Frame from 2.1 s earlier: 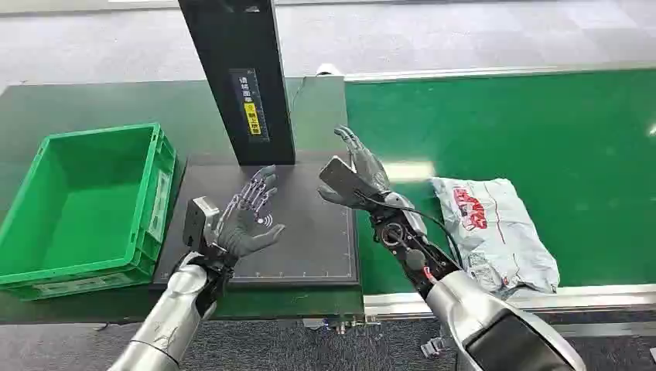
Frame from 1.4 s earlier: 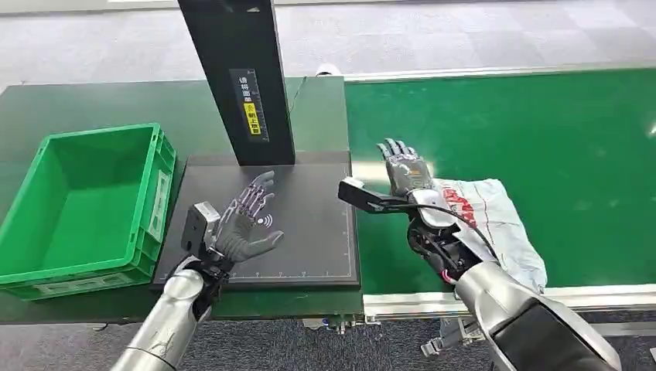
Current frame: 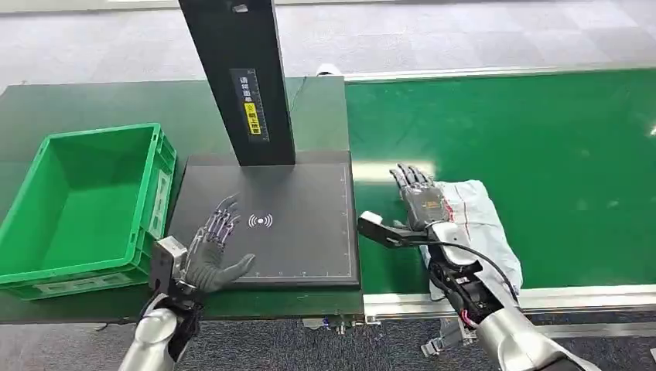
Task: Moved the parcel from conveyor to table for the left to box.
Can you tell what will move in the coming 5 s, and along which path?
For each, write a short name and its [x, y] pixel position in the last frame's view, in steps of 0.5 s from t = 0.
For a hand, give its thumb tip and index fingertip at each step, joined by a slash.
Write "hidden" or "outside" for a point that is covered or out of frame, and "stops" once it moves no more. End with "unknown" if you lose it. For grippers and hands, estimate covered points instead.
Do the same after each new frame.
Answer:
white plastic parcel with red print: [461, 238] [455, 239] [448, 240] [441, 240] [430, 240] [424, 241] [421, 240] [418, 238] [415, 239] [407, 222] [389, 190]
left robot hand: [253, 256]/[237, 196] [247, 258]/[228, 198] [241, 259]/[219, 201] [242, 260]/[222, 201] [246, 258]/[225, 200] [246, 258]/[225, 200] [244, 262]/[224, 204] [245, 263]/[225, 206] [246, 264]/[226, 208] [240, 271]/[217, 213] [230, 270]/[204, 210]
right robot hand: [396, 222]/[392, 170] [405, 213]/[412, 156] [415, 204]/[433, 142] [417, 206]/[432, 150] [406, 220]/[413, 184] [392, 224]/[383, 192] [395, 225]/[390, 190] [403, 222]/[407, 195] [397, 222]/[400, 204] [392, 206]/[394, 184] [383, 181]/[385, 150]

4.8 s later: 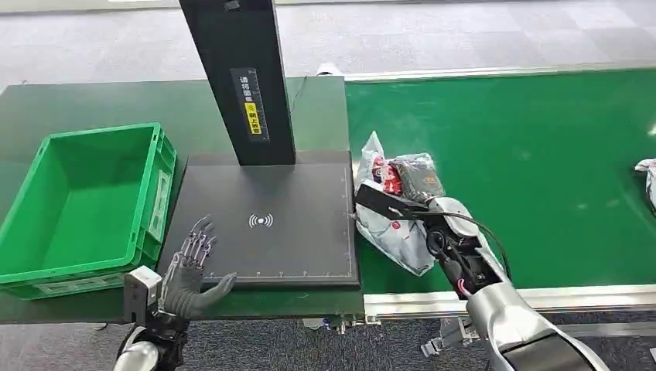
white plastic parcel with red print: [401, 205] [371, 167] [325, 221] [313, 226] [314, 221] [337, 227] [346, 226] [342, 228] [333, 234] [327, 230] [334, 216]
white plastic parcel with red print: [649, 180] [647, 185] [644, 190] [641, 193] [639, 196] [636, 199] [633, 203] [630, 207] [627, 210] [624, 213] [620, 215]
left robot hand: [234, 276]/[209, 216] [226, 260]/[196, 200] [234, 246]/[211, 183] [215, 225]/[194, 173] [218, 214]/[196, 164] [269, 238]/[242, 172] [265, 222]/[222, 155] [261, 234]/[212, 158] [274, 250]/[238, 169] [285, 258]/[260, 176] [289, 258]/[267, 179]
right robot hand: [387, 191]/[390, 164] [375, 166]/[379, 128] [311, 215]/[301, 181] [296, 223]/[279, 181] [305, 208]/[301, 137] [334, 205]/[346, 142] [337, 197]/[357, 132] [329, 201]/[348, 127] [315, 210]/[314, 144] [313, 206]/[308, 142] [327, 189]/[347, 117]

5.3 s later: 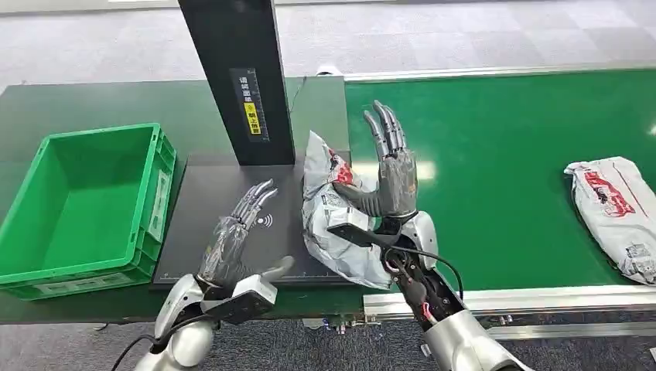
white plastic parcel with red print: [342, 215] [338, 215] [340, 216] [336, 216] [328, 215] [315, 210] [283, 196] [208, 183] [139, 172] [102, 157] [100, 167]
white plastic parcel with red print: [617, 216] [613, 218] [608, 220] [603, 222] [598, 223] [593, 223] [588, 223] [582, 223] [577, 224] [571, 225] [563, 225]
left robot hand: [292, 259]/[272, 181] [319, 295]/[312, 211] [350, 294]/[330, 222] [348, 273]/[329, 219] [324, 239]/[315, 208] [301, 215]/[298, 196] [257, 189]/[256, 172] [171, 166]/[165, 150] [98, 153]/[85, 134] [68, 131]/[51, 108] [58, 126]/[40, 104]
right robot hand: [334, 185]/[365, 112] [330, 183]/[366, 111] [333, 181]/[364, 109] [330, 184]/[351, 111] [322, 191]/[332, 115] [312, 198]/[318, 117] [294, 203]/[304, 124] [279, 222]/[278, 149] [278, 236]/[262, 171] [282, 239]/[255, 183] [285, 244]/[259, 189]

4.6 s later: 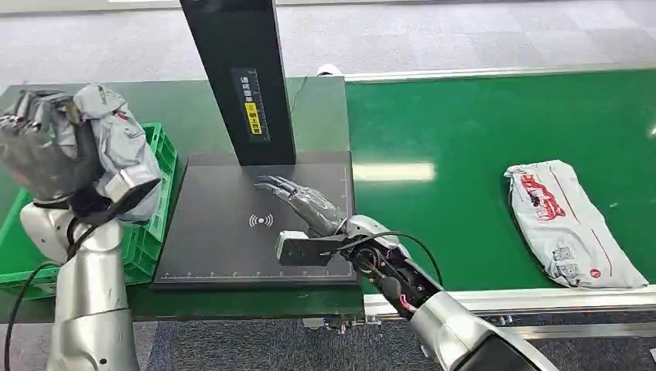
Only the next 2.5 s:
white plastic parcel with red print: [111, 154] [97, 170] [79, 198] [64, 220] stops
white plastic parcel with red print: [570, 225] [561, 224] [554, 225] [547, 225] [539, 225] [534, 225]
left robot hand: [84, 120]/[68, 97] [51, 127]/[33, 106] [26, 174]/[15, 167] [34, 215]/[28, 212] [177, 227]/[169, 188] [262, 235]/[253, 174]
right robot hand: [282, 240]/[255, 184] [286, 245]/[260, 191] [287, 237]/[265, 182] [290, 227]/[273, 172] [297, 209]/[298, 153] [301, 199]/[313, 141]

